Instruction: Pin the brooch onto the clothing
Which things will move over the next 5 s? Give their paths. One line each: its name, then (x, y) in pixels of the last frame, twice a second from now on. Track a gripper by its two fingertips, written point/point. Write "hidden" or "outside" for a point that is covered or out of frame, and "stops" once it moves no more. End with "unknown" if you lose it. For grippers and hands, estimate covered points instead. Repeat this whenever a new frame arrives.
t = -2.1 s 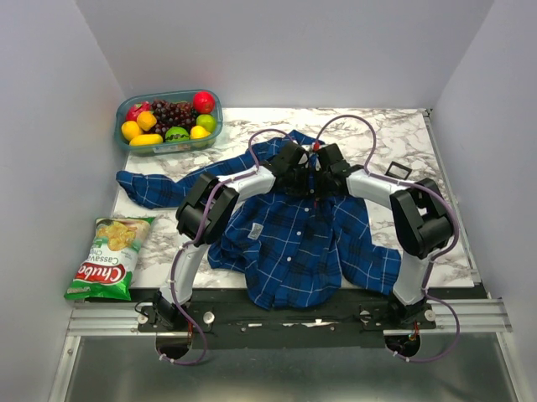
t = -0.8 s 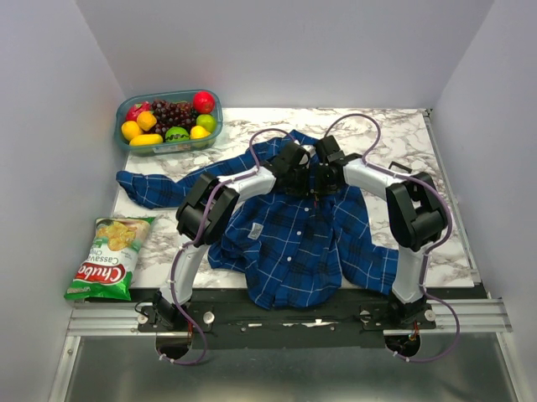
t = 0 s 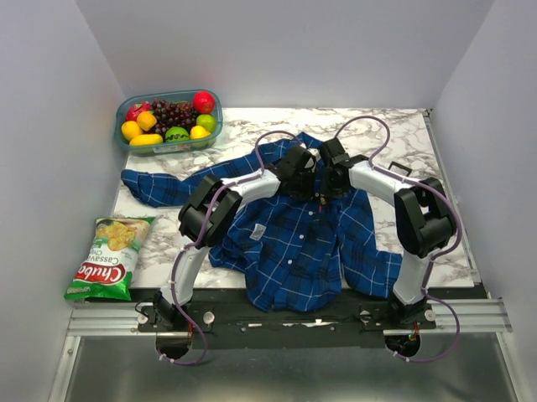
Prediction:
maple leaf brooch: (323, 201) (323, 201) (323, 201) (323, 201) (323, 201) (325, 202) (324, 199) (327, 194) (330, 193) stops
robot's left gripper: (314, 200)/(314, 200) (298, 201)/(310, 205) (267, 157)/(289, 160) (311, 154)/(328, 159) (315, 164)/(330, 170) (319, 175)/(322, 176) (302, 165)/(302, 165) (287, 160)/(297, 161) (307, 165)/(326, 171) (291, 178)/(309, 184) (295, 179)/(314, 184)
robot's right gripper: (326, 198)/(326, 198) (321, 183)/(337, 185) (337, 178)/(355, 180) (349, 200)/(367, 203) (355, 215)/(377, 221) (362, 222)/(369, 224) (370, 215)/(370, 215) (387, 194)/(387, 194) (387, 197)/(387, 197) (384, 200)/(384, 200) (384, 201)/(384, 201)

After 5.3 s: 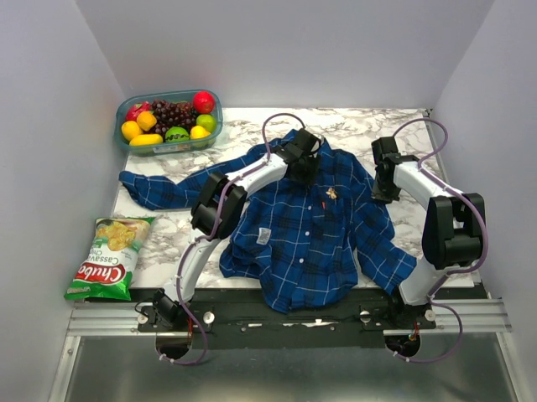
maple leaf brooch: (331, 193) (331, 193) (337, 194) stops
robot's right gripper: (383, 203)/(383, 203) (386, 203)/(386, 203) (400, 202)/(400, 202) (397, 197)/(411, 200) (348, 200)/(362, 200) (349, 204)/(349, 204) (359, 211)/(359, 211) (341, 185)/(355, 188) (334, 193)/(344, 194) (333, 198)/(346, 198) (331, 198)/(346, 197)

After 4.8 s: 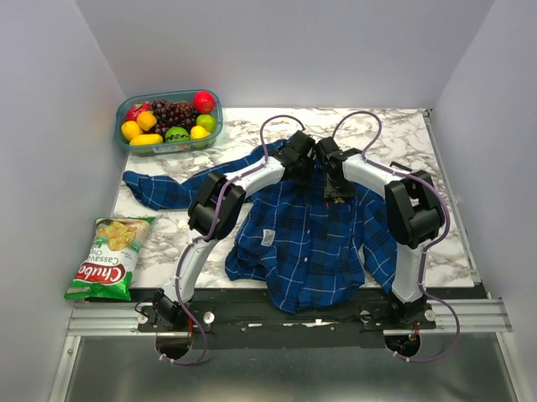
blue plaid shirt: (299, 222) (298, 222) (298, 222) (299, 222) (299, 222) (299, 222) (296, 218) (296, 213) (300, 211) stops
maple leaf brooch: (339, 199) (338, 198) (337, 198) (337, 198) (336, 199) (336, 199) (331, 193) (329, 188) (338, 183) stops
robot's left gripper: (307, 183)/(307, 183) (306, 183)/(306, 183) (295, 177)/(312, 183) (315, 146)/(333, 155) (314, 158)/(332, 166) (315, 163)/(333, 169) (315, 163)/(315, 163) (291, 151)/(291, 151) (290, 153)/(290, 153) (287, 145)/(305, 146) (317, 132)/(339, 140)
robot's right gripper: (332, 199)/(347, 199) (331, 197)/(347, 197) (335, 180)/(357, 183) (377, 206)/(397, 215) (380, 218)/(402, 228) (382, 221)/(403, 233) (386, 231)/(388, 232) (403, 217)/(403, 217) (421, 209)/(421, 209) (412, 203)/(433, 214) (404, 226)/(425, 243)

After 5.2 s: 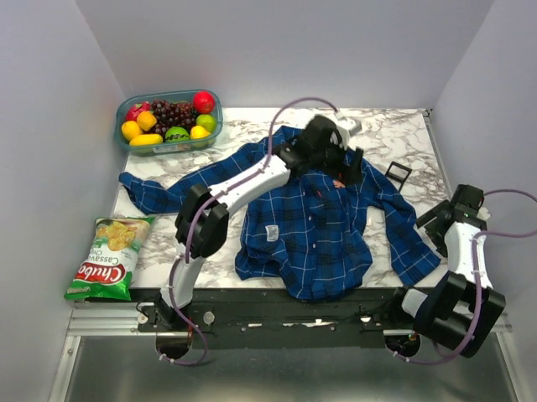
blue plaid shirt: (301, 211) (300, 211) (298, 211) (293, 209) (291, 208) (290, 209) (289, 209) (289, 209) (289, 209) (295, 210) (295, 212)
maple leaf brooch: (339, 183) (338, 183) (335, 183) (327, 187) stops
robot's left gripper: (340, 166)/(361, 177) (314, 219)/(335, 226) (301, 222)/(322, 227) (288, 223)/(309, 225) (281, 220)/(303, 221) (281, 189)/(305, 198) (219, 222)/(245, 219) (200, 232)/(226, 222) (220, 233)/(220, 232) (243, 231)/(243, 231) (221, 242)/(242, 231)
robot's right gripper: (420, 227)/(437, 249) (423, 239)/(433, 260) (428, 247)/(428, 247) (472, 215)/(472, 215) (493, 212)/(493, 212) (457, 190)/(478, 215) (335, 212)/(360, 218) (296, 253)/(322, 256) (311, 262)/(312, 263) (341, 249)/(341, 249) (342, 245)/(365, 250)

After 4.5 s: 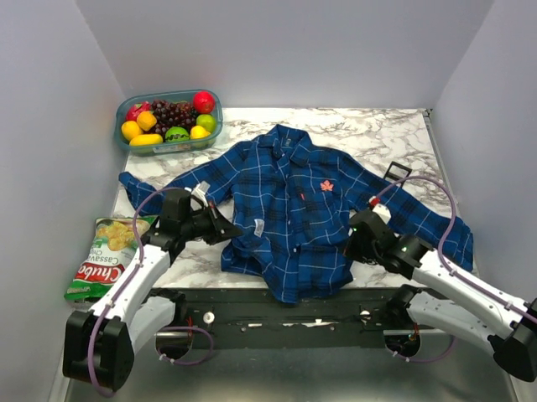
robot's left gripper: (243, 231)/(243, 231) (221, 242)/(242, 231) (157, 196)/(179, 179) (118, 185)/(139, 166) (114, 184)/(131, 168) (125, 190)/(141, 177) (137, 175)/(137, 175) (125, 171)/(125, 171) (116, 201)/(120, 194) (123, 207)/(132, 191) (201, 163)/(218, 158)
robot's right gripper: (341, 249)/(341, 249) (342, 245)/(365, 250) (326, 236)/(352, 238) (325, 246)/(350, 247) (325, 249)/(350, 251) (325, 250)/(350, 251) (325, 250)/(350, 252) (328, 253)/(353, 255) (328, 252)/(353, 254) (329, 250)/(353, 252) (323, 241)/(352, 243)

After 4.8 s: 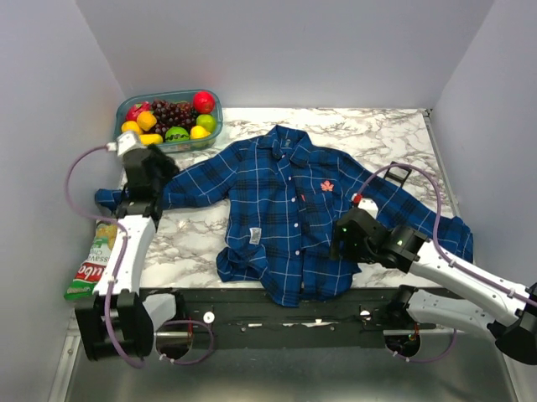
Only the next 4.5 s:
robot's left gripper: (156, 169)/(170, 159) (221, 182)/(240, 179) (228, 210)/(248, 205) (235, 211)/(248, 208) (236, 210)/(244, 208) (238, 212)/(238, 212) (236, 209)/(236, 209) (226, 206)/(236, 203) (200, 178)/(227, 174) (188, 180)/(215, 175)
robot's right gripper: (328, 251)/(353, 252) (316, 221)/(341, 223) (230, 250)/(252, 236) (218, 253)/(238, 240) (222, 252)/(228, 248) (226, 264)/(226, 264) (231, 297)/(231, 297) (209, 317)/(221, 296) (248, 252)/(271, 238) (326, 206)/(351, 209)

